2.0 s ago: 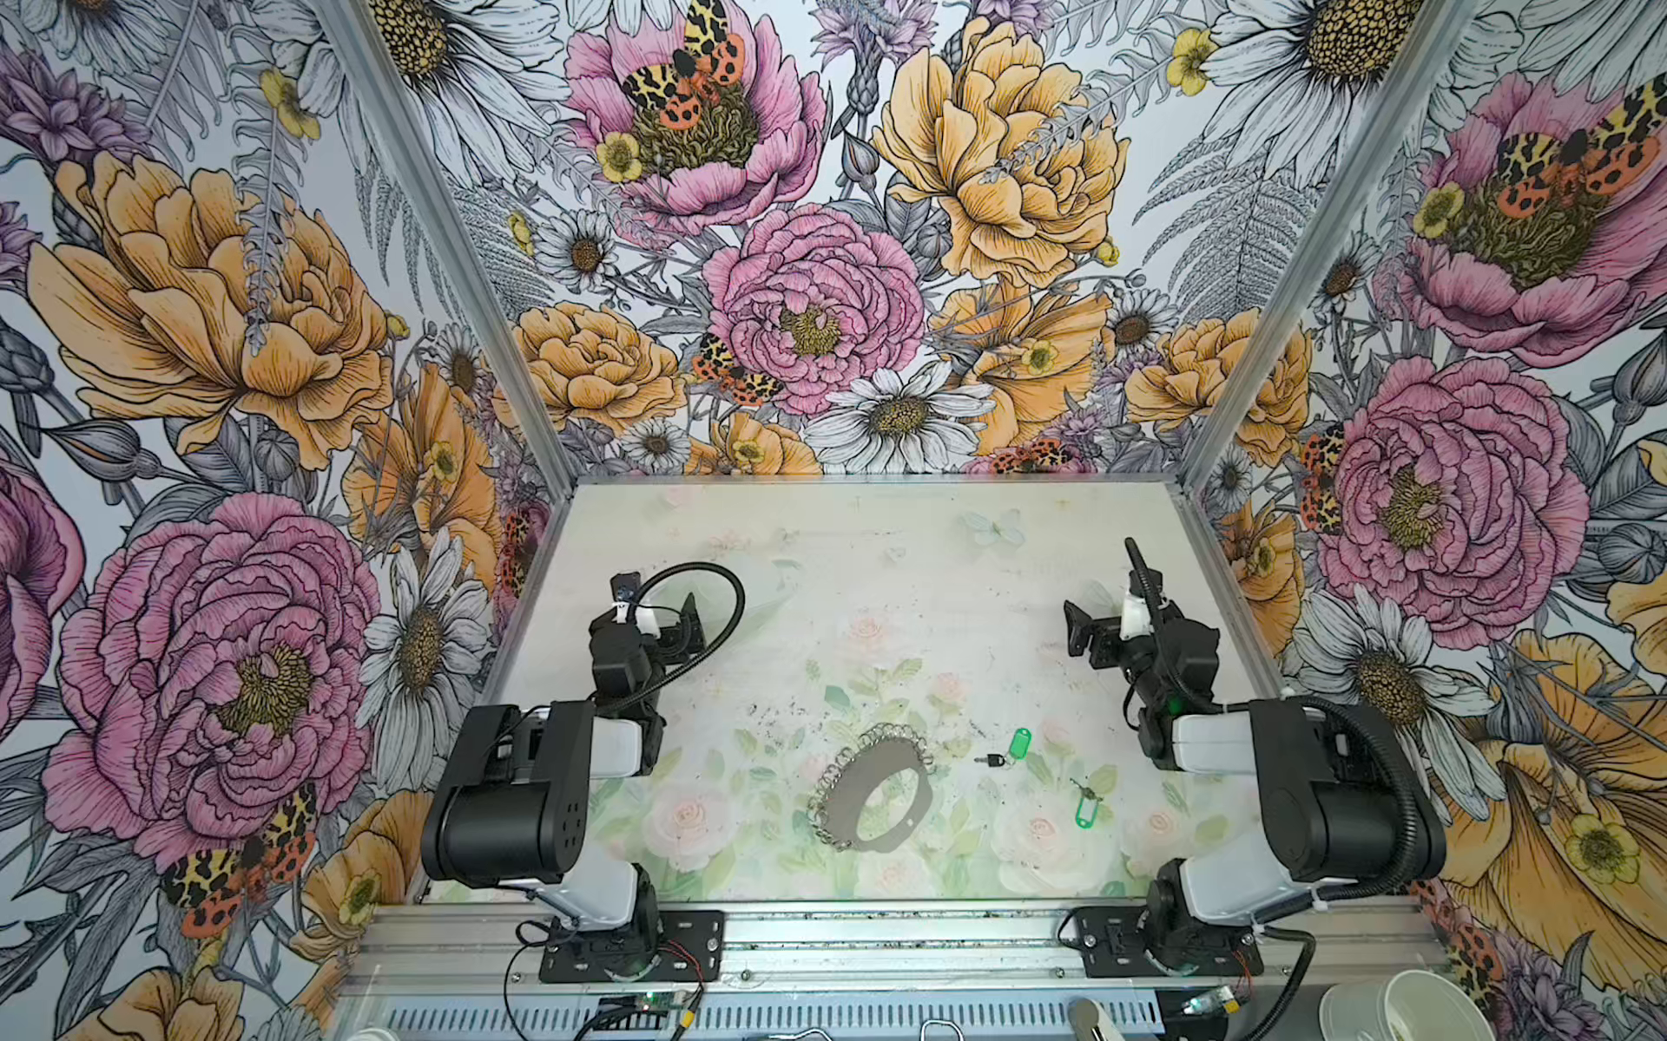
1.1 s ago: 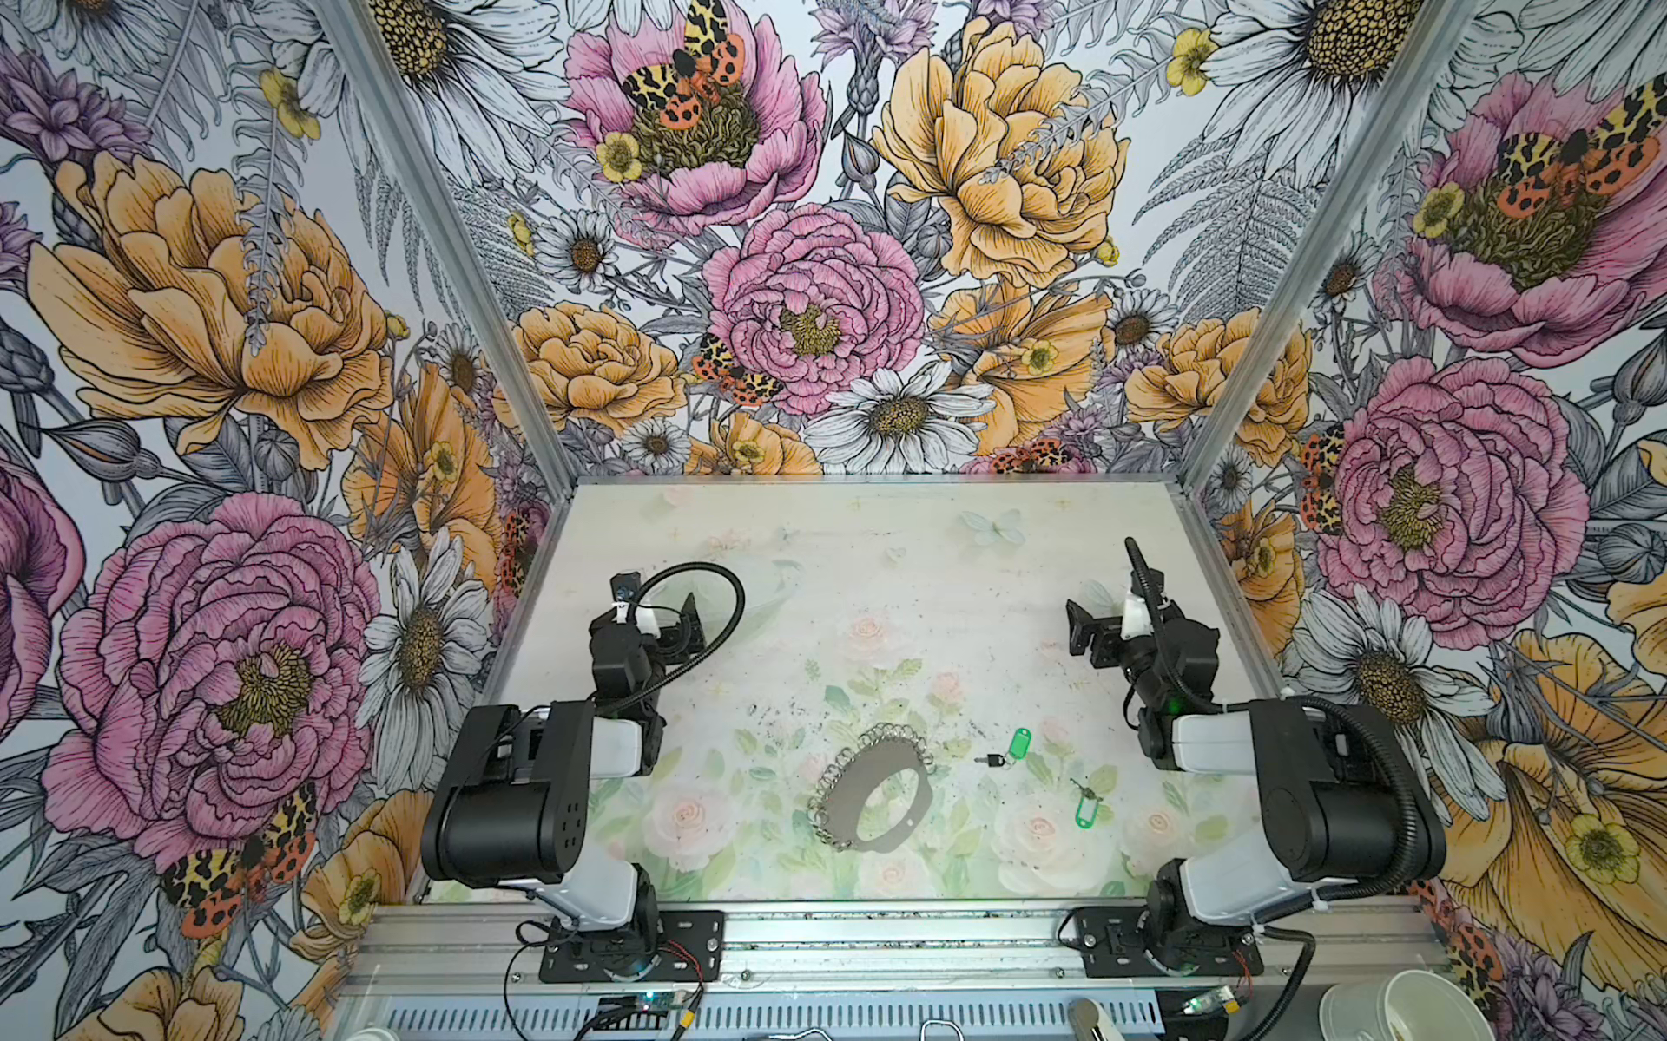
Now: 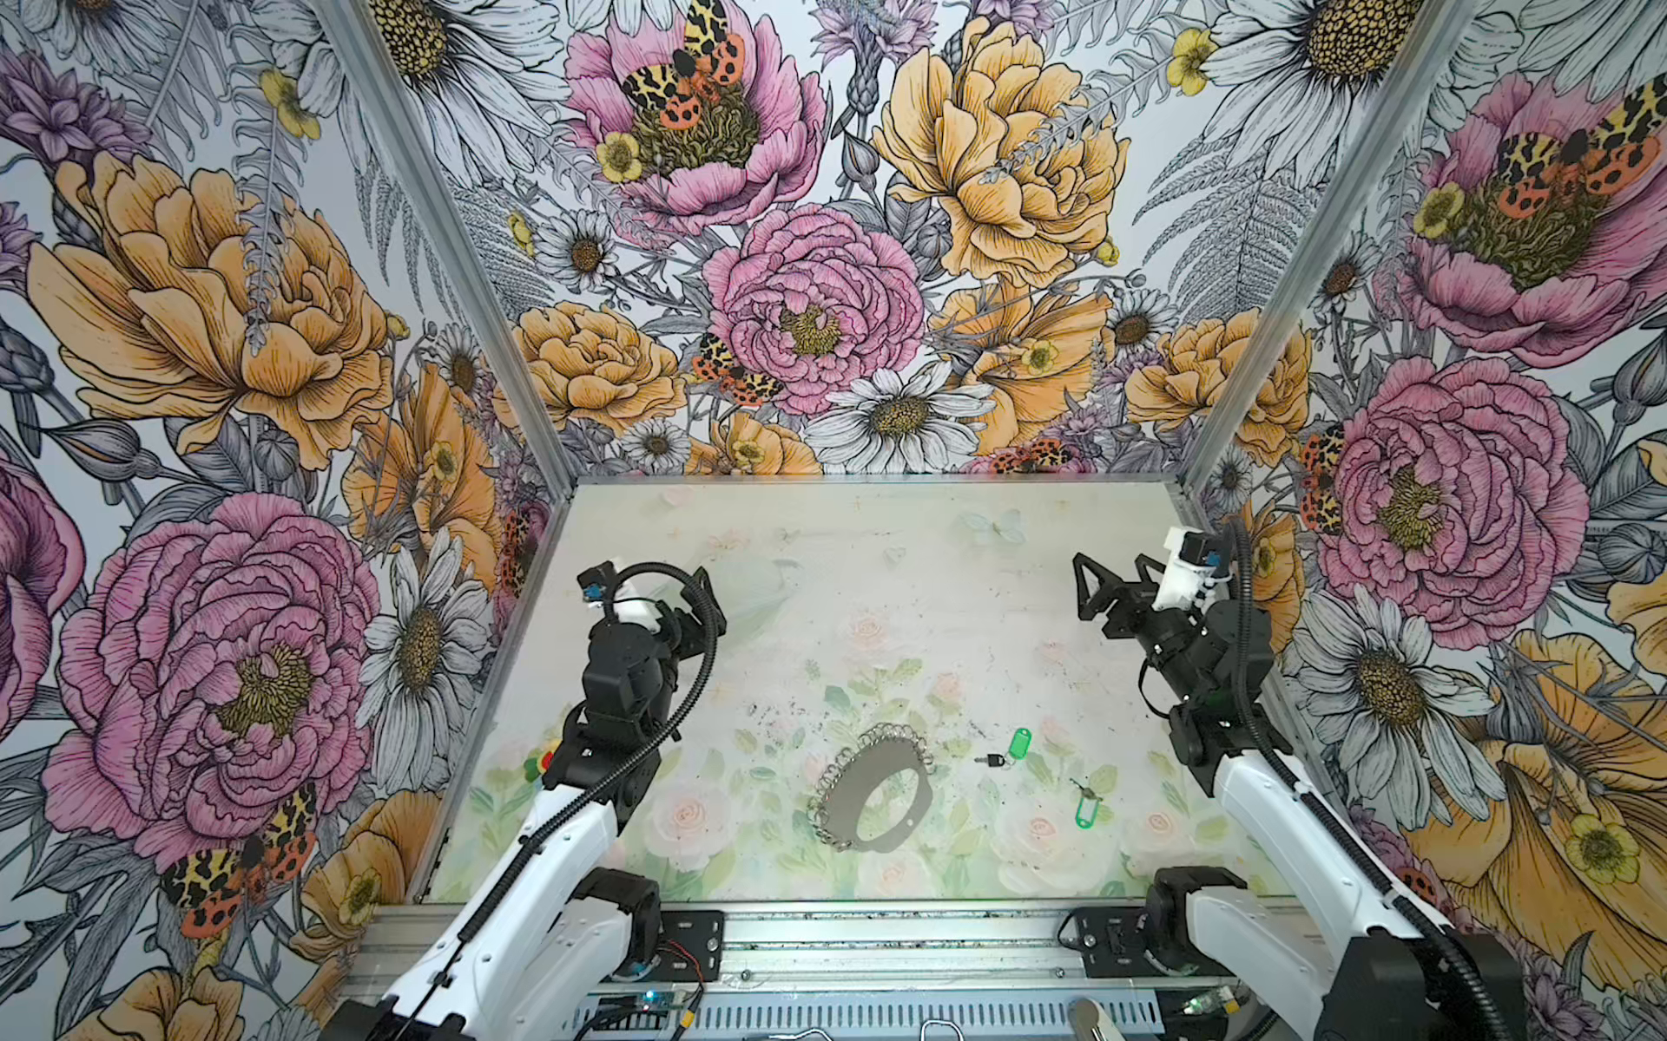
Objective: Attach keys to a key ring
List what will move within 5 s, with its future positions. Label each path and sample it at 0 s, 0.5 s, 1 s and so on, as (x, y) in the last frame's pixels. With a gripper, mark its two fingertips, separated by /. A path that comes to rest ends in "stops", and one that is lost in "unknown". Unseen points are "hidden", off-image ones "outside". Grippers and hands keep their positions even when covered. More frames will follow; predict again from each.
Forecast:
metal key ring holder plate: (870, 789) (870, 789) (870, 789) (870, 789) (860, 776) (849, 737) stops
robot's left gripper: (636, 597)/(698, 573) (672, 671)/(729, 644) (638, 674)/(697, 639) (606, 681)/(661, 639) (601, 689)/(655, 646) (613, 691)/(667, 649) (647, 691)/(700, 654) (616, 687)/(670, 645) stops
robot's right gripper: (1080, 557)/(1136, 560) (982, 646)/(1028, 646) (898, 751)/(949, 718) (872, 786)/(916, 735) (862, 769)/(907, 718) (879, 700)/(933, 670) (860, 733)/(900, 696) (827, 789)/(851, 767) (818, 791)/(834, 779) (828, 786)/(832, 783) (844, 764)/(845, 764)

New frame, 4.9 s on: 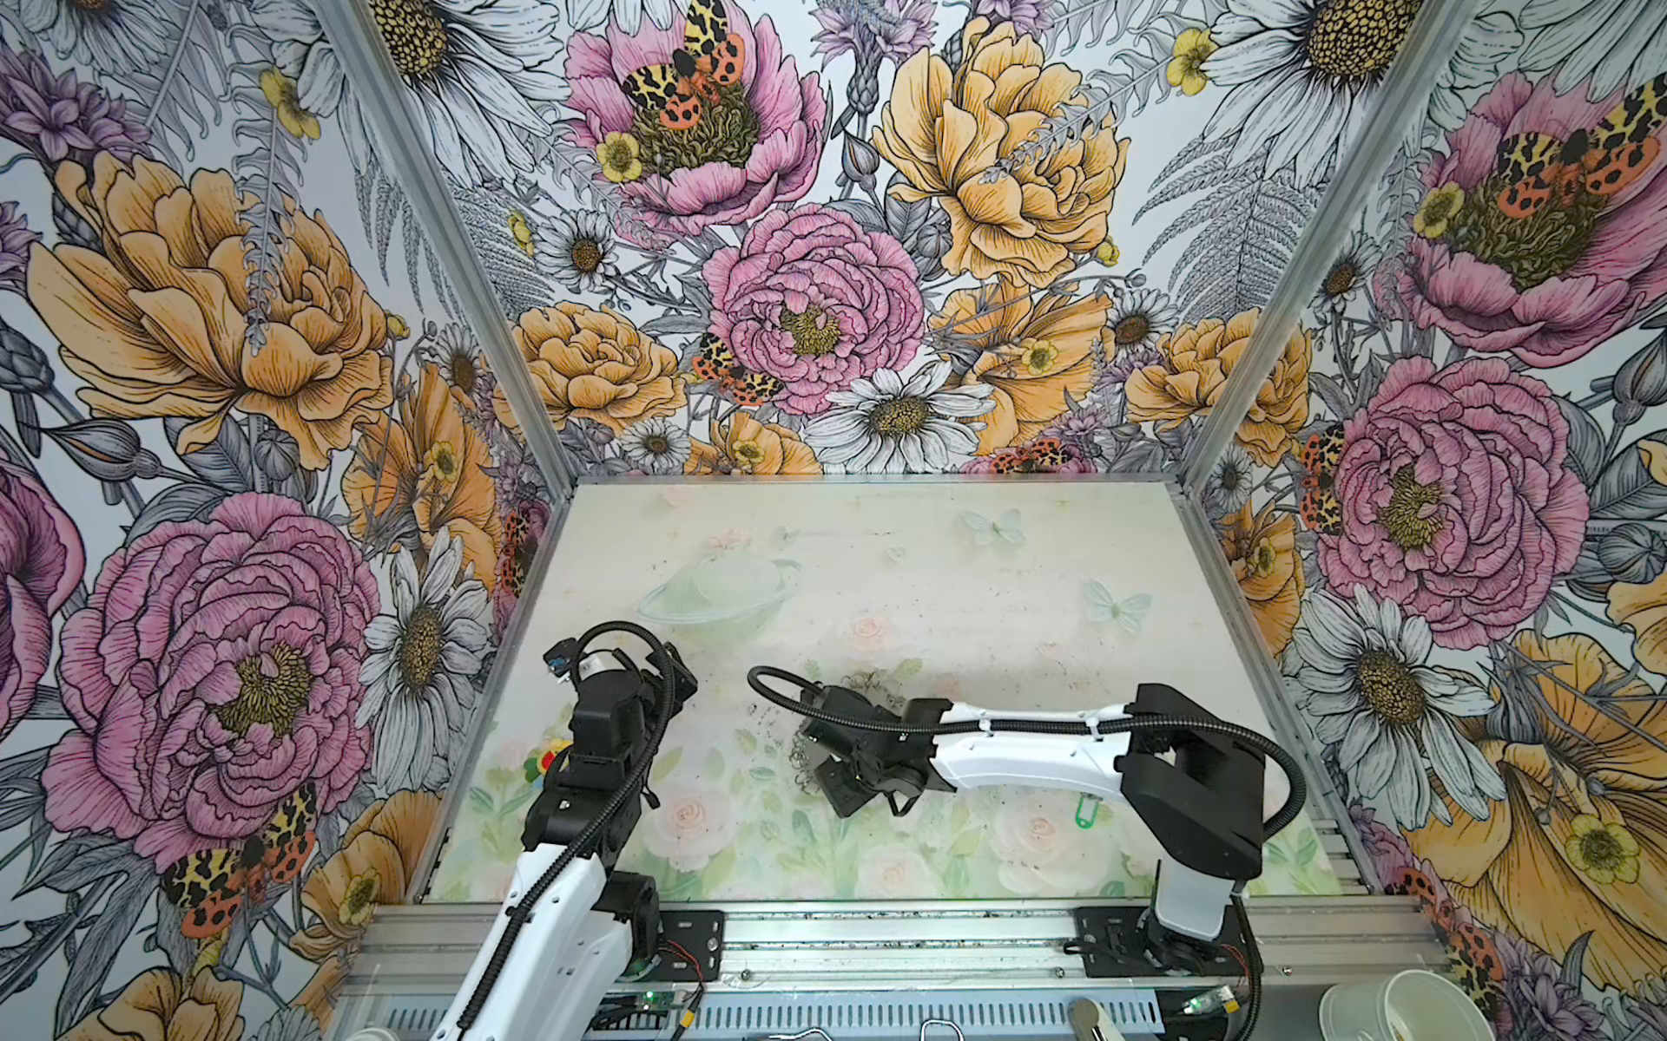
metal key ring holder plate: (849, 737) (877, 693) (890, 690) (894, 699) (890, 708) (886, 718) (883, 726) (885, 730) (889, 738) stops
robot's left gripper: (616, 690)/(669, 648) (717, 622)/(772, 609) (804, 606)/(843, 624) (840, 647)/(859, 677) (866, 675)/(873, 697) (876, 692)/(879, 706) (879, 702)/(880, 707) (880, 706)/(880, 706) (890, 723)/(890, 723) stops
robot's right gripper: (838, 776)/(838, 775) (880, 681)/(881, 680) (904, 655)/(904, 654) (899, 679)/(899, 679) (891, 682)/(891, 682) (883, 692)/(883, 691) (878, 697)/(879, 696) (879, 699)/(881, 692) (903, 704)/(907, 675) (899, 720)/(899, 709) (894, 722)/(894, 715)

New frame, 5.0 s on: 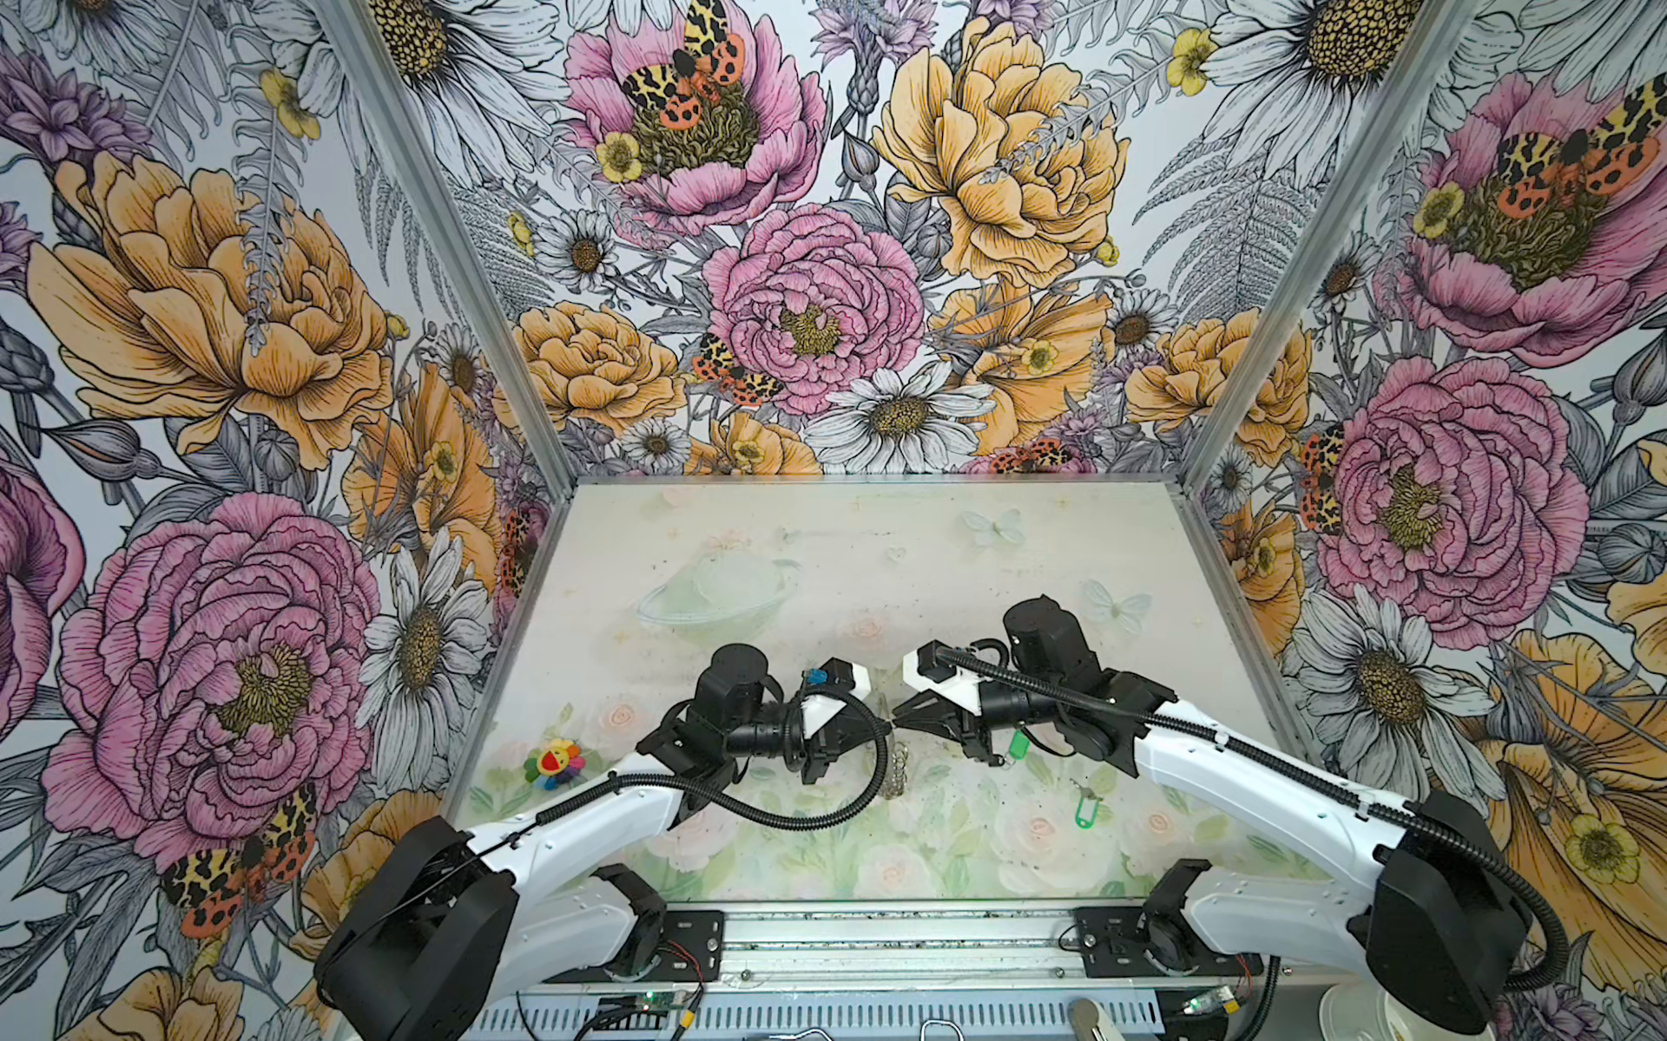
robot's left gripper: (889, 729)/(889, 729) (890, 730)/(890, 730) (888, 722)/(890, 732) (876, 705)/(879, 722) (877, 703)/(880, 720) (870, 696)/(873, 710) (874, 705)/(875, 711) (879, 710)/(879, 710) (884, 727)/(884, 727) stops

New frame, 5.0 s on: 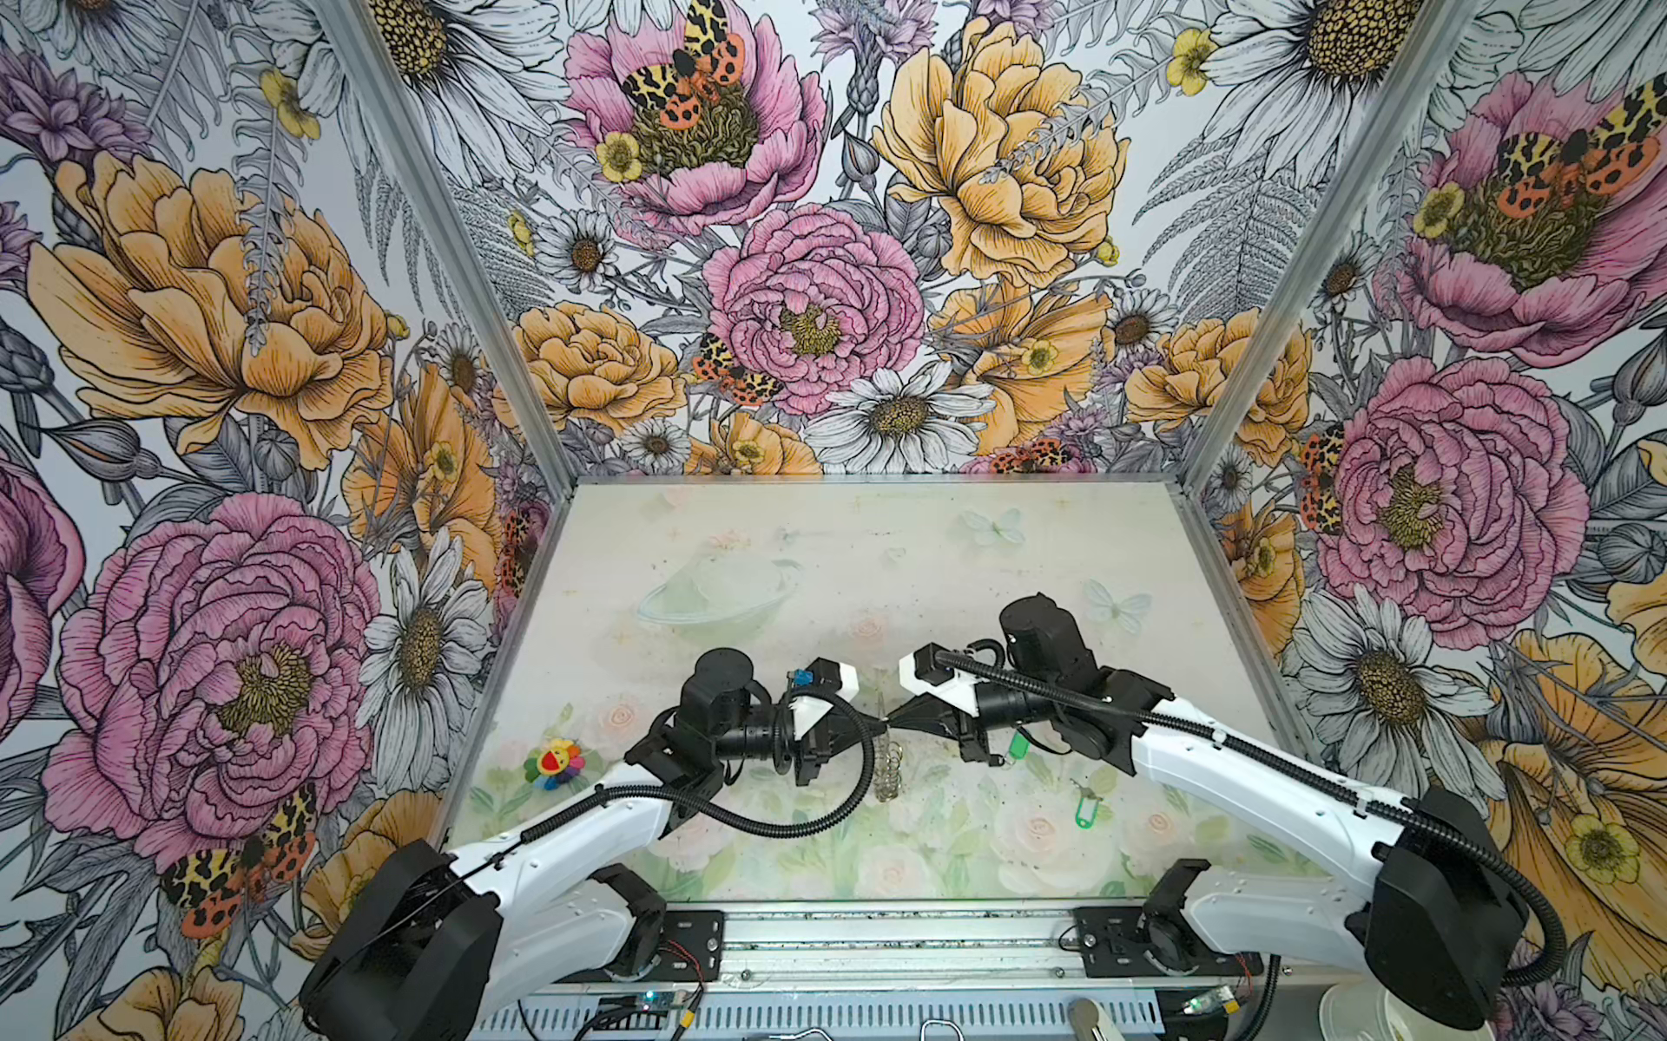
metal key ring holder plate: (888, 742) (888, 742) (885, 740) (884, 738) (883, 732) (870, 720) (850, 710) stops
robot's left gripper: (885, 728)/(885, 728) (884, 723)/(886, 731) (885, 722)/(885, 722) (886, 722)/(886, 722) (886, 717)/(886, 717) (870, 688)/(870, 688) (848, 682)/(848, 682) stops
robot's right gripper: (889, 719)/(889, 719) (890, 721)/(890, 720) (889, 719)/(889, 718) (889, 719)/(889, 718) (891, 713)/(891, 711) (927, 645)/(942, 626) (983, 678)/(995, 676) (1030, 748)/(1042, 750) (1075, 767)/(1085, 772) (1091, 776)/(1110, 788) (1077, 777)/(1102, 795)

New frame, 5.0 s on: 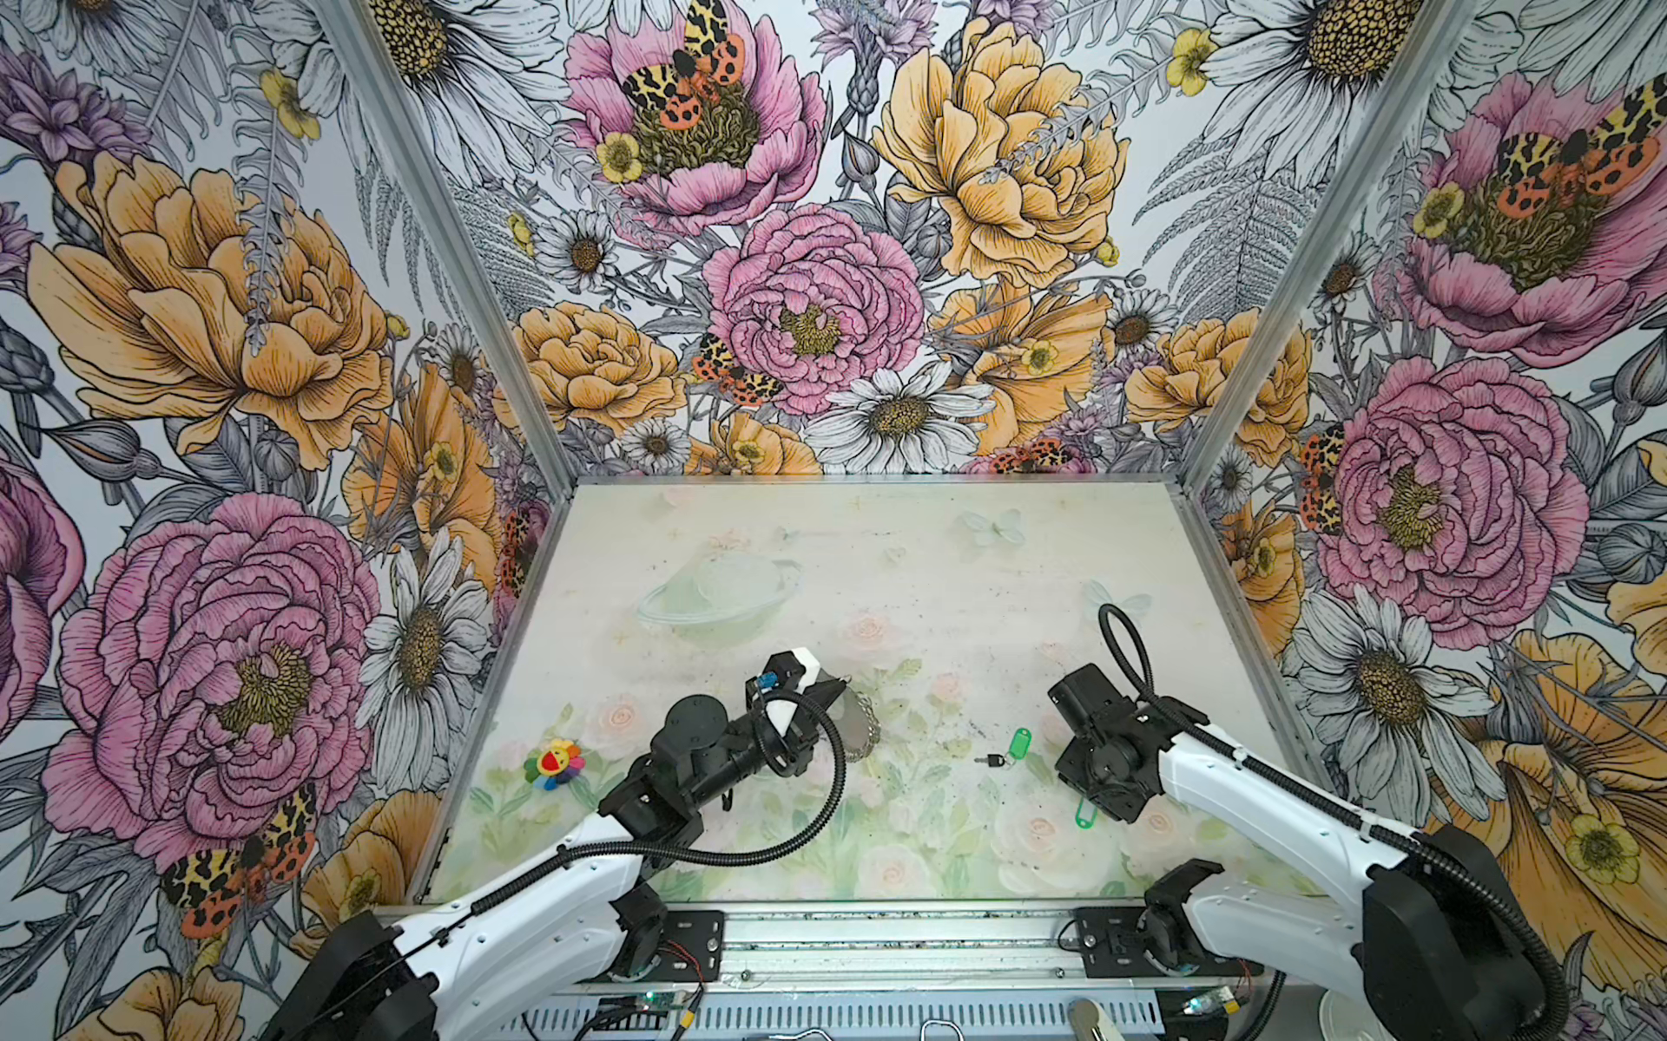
key with green tag: (1086, 804) (1084, 804) (1084, 804) (1079, 804) (1058, 797) (982, 773) (990, 778) (990, 778) (984, 778) (970, 774) (966, 773)
robot's right gripper: (1077, 777)/(1102, 795) (1061, 775)/(1080, 790) (1051, 771)/(1085, 794) (1047, 781)/(1087, 805) (1028, 783)/(1062, 803) (939, 754)/(963, 763) (999, 762)/(1014, 765) (1000, 772)/(1020, 774) (992, 769)/(1009, 770) (972, 778)/(981, 778) (972, 774)/(982, 773)

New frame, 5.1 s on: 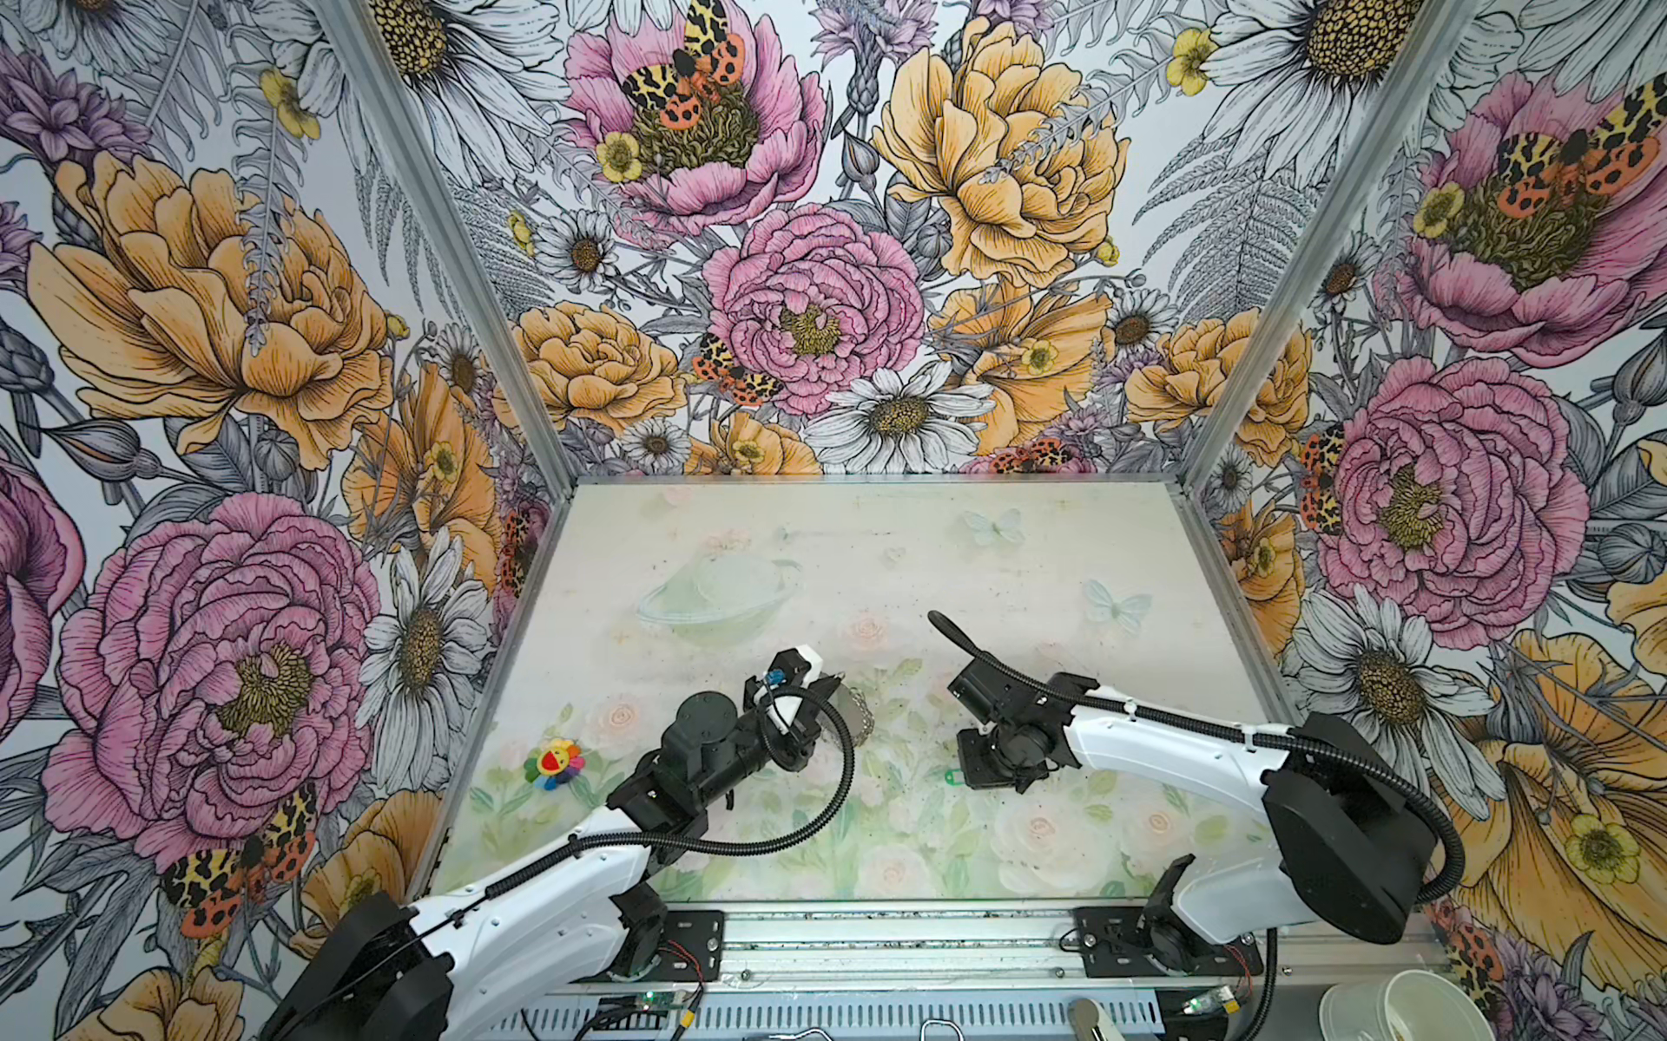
metal key ring holder plate: (836, 713) (836, 713) (836, 713) (840, 713) (852, 724) (865, 738) (878, 752) (884, 760) (886, 764) stops
robot's left gripper: (837, 680)/(837, 680) (837, 680)/(837, 680) (837, 680)/(837, 680) (840, 682)/(840, 682) (860, 699)/(860, 699) (875, 724)/(875, 724) (886, 746)/(886, 746) (888, 749)/(888, 749) (890, 754)/(890, 754) (894, 765)/(894, 765) (895, 767)/(895, 767)
robot's right gripper: (971, 773)/(983, 772) (973, 773)/(980, 773) (975, 767)/(977, 767) (961, 728)/(961, 728) (935, 673)/(935, 673) (923, 684)/(923, 684) (913, 716)/(913, 716) (908, 730)/(908, 729) (905, 739)/(905, 738) (907, 749)/(908, 749) (906, 757)/(906, 756)

